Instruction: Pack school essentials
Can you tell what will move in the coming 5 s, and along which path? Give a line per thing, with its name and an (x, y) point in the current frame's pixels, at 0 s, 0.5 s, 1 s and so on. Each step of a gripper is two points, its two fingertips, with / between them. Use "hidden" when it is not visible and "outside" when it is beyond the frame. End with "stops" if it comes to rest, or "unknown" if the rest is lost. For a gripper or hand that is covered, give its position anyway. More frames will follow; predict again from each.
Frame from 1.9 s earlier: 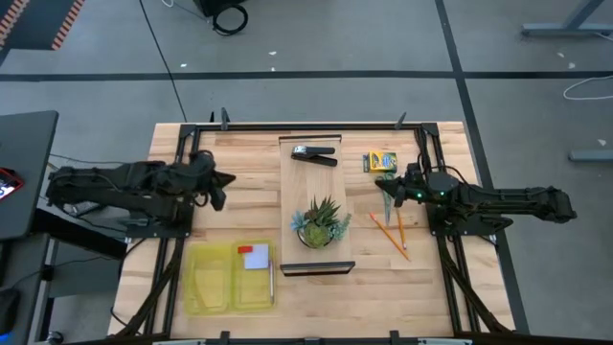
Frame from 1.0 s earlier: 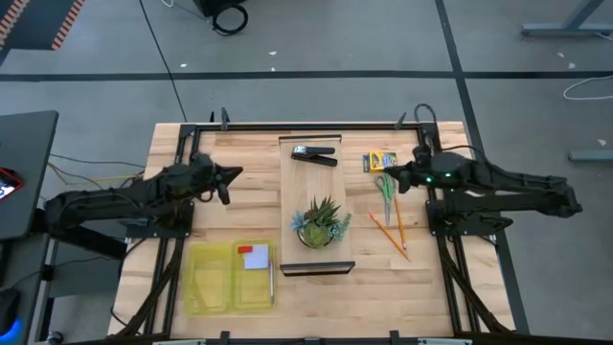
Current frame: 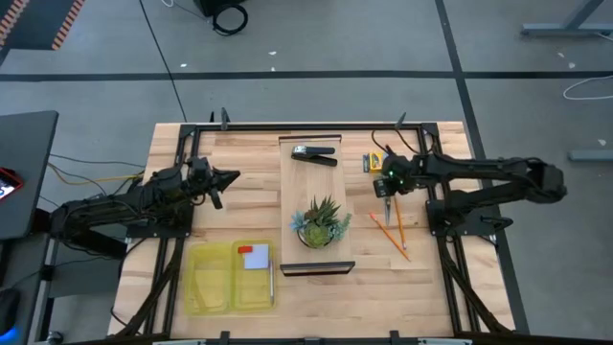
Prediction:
green-handled scissors: (387, 196) (387, 196) (387, 196) (387, 196) (387, 195) (387, 193) (371, 170) (357, 153) (337, 147) (318, 142) (314, 146)
robot's left gripper: (240, 173)/(240, 173) (239, 171)/(240, 172) (239, 171)/(240, 172) (239, 171)/(240, 172) (239, 171)/(240, 172) (238, 169)/(240, 172) (243, 169)/(244, 172) (253, 162)/(253, 165) (281, 161)/(282, 166) (306, 157)/(307, 165) (315, 151)/(312, 163)
robot's right gripper: (384, 190)/(392, 189) (383, 184)/(391, 183) (381, 181)/(389, 179) (381, 182)/(387, 180) (382, 181)/(387, 180) (380, 177)/(385, 176) (363, 153)/(368, 152) (348, 139)/(352, 136) (328, 131)/(331, 127) (311, 127)/(313, 122) (308, 130)/(309, 125)

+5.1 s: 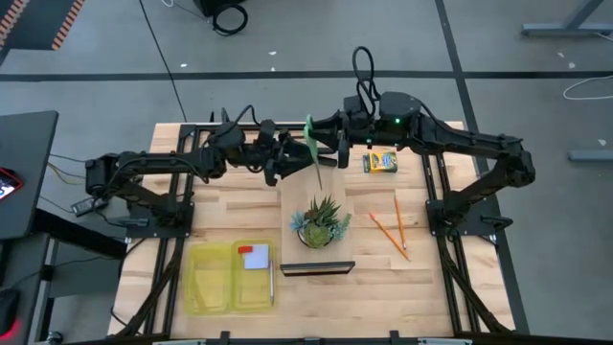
green-handled scissors: (313, 147) (306, 155) (306, 154) (306, 154) (306, 153) (305, 153) (285, 160) (261, 185) (246, 221) (238, 256) (248, 277)
robot's left gripper: (314, 150)/(312, 162) (316, 150)/(312, 161) (315, 152)/(312, 161) (315, 154)/(313, 160) (315, 154)/(313, 160) (315, 155)/(313, 162) (293, 168)/(292, 174) (263, 186)/(262, 192) (240, 227)/(240, 234) (240, 249)/(235, 258) (256, 270)/(248, 276)
robot's right gripper: (307, 132)/(308, 127) (299, 142)/(299, 136) (299, 143)/(300, 137) (300, 143)/(300, 136) (301, 146)/(303, 134) (317, 145)/(318, 131) (349, 133)/(352, 120) (352, 132)/(356, 118) (352, 131)/(356, 117) (352, 130)/(357, 117) (356, 127)/(361, 114)

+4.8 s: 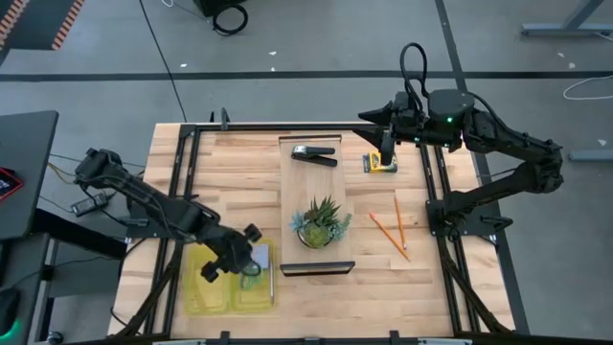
green-handled scissors: (247, 273) (249, 283) (252, 284) (259, 282) (263, 281) stops
robot's left gripper: (252, 263)/(245, 270) (259, 277)/(251, 280) (261, 279)/(252, 280) (263, 278)/(255, 279) (269, 276)/(260, 277) (270, 274)/(257, 277) (258, 263)/(247, 270) (249, 255)/(243, 267) (250, 244)/(250, 253) (240, 222)/(240, 224) (241, 212)/(241, 213)
robot's right gripper: (353, 130)/(358, 117) (357, 127)/(362, 115) (358, 121)/(364, 110) (358, 120)/(364, 109) (358, 120)/(364, 109) (358, 120)/(364, 109) (363, 133)/(371, 123) (364, 151)/(372, 141) (373, 161)/(379, 152) (378, 167)/(385, 159) (379, 171)/(386, 161)

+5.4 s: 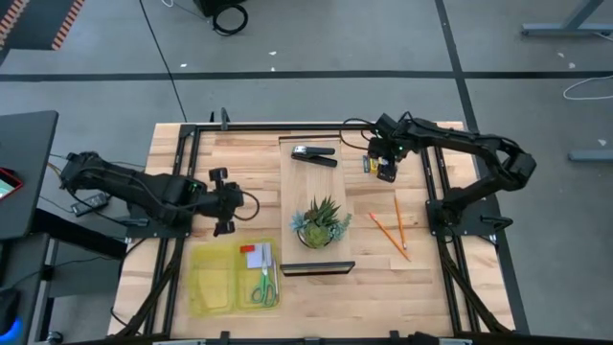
yellow crayon box: (380, 162) (380, 162) (380, 162) (380, 162) (380, 163) (380, 165) (380, 165) (375, 146) (366, 124) (348, 113) (329, 129)
robot's left gripper: (240, 198)/(240, 199) (240, 196)/(240, 197) (240, 196)/(240, 198) (240, 199)/(240, 199) (240, 199)/(240, 199) (242, 196)/(243, 199) (250, 192)/(252, 201) (252, 190)/(255, 199) (266, 171)/(271, 179) (283, 154)/(288, 160) (284, 147)/(291, 152)
robot's right gripper: (378, 171)/(382, 157) (381, 170)/(384, 150) (382, 175)/(381, 155) (378, 170)/(379, 151) (379, 175)/(380, 156) (379, 176)/(380, 159) (379, 174)/(381, 160) (373, 164)/(377, 150) (365, 134)/(372, 119) (345, 123)/(352, 105) (323, 148)/(329, 128)

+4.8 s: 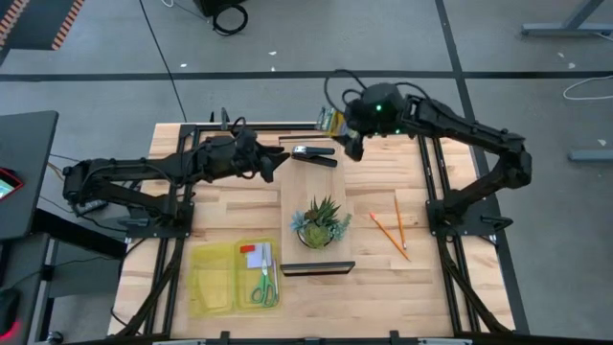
yellow crayon box: (335, 123) (320, 138) (306, 154) (303, 155) (301, 155) (301, 156) (301, 156) (300, 157) (300, 157) (298, 155) (285, 164)
robot's left gripper: (284, 149)/(289, 154) (284, 147)/(291, 151) (289, 150)/(296, 151) (289, 151)/(296, 152) (289, 151)/(296, 151) (294, 156)/(300, 158) (296, 158)/(300, 159) (296, 158)/(299, 159) (296, 157)/(299, 158) (292, 157)/(294, 158) (280, 164)/(282, 166)
robot's right gripper: (332, 138)/(338, 119) (315, 158)/(319, 137) (309, 168)/(312, 148) (313, 167)/(316, 146) (303, 169)/(306, 147) (300, 171)/(302, 150) (301, 171)/(303, 150) (301, 171)/(303, 149) (301, 173)/(303, 147) (308, 164)/(310, 135) (331, 126)/(341, 99)

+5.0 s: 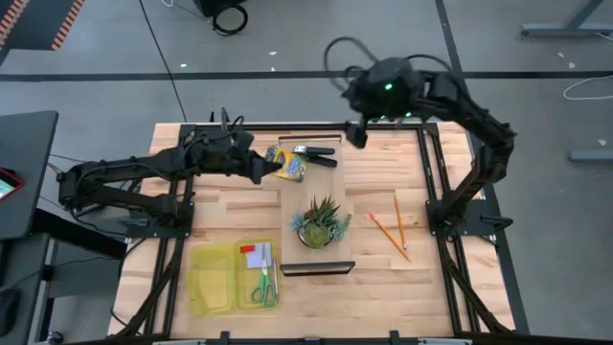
yellow crayon box: (285, 164) (266, 181) (254, 207) (249, 228) (249, 246) (249, 264) (250, 266) (252, 269) (253, 274) (253, 280) (254, 287)
robot's left gripper: (280, 164)/(282, 166) (260, 180)/(261, 182) (248, 204)/(248, 206) (241, 228)/(241, 231) (244, 251)/(244, 255) (248, 259)/(248, 263) (251, 259)/(251, 264) (250, 259)/(251, 263) (254, 269)/(254, 274) (255, 277)/(255, 281) (253, 284)/(254, 289)
robot's right gripper: (331, 126)/(341, 99) (353, 103)/(366, 79) (354, 101)/(367, 76) (353, 101)/(367, 77) (352, 102)/(366, 79) (352, 104)/(365, 81) (352, 105)/(364, 83) (352, 108)/(364, 86) (350, 110)/(362, 87) stops

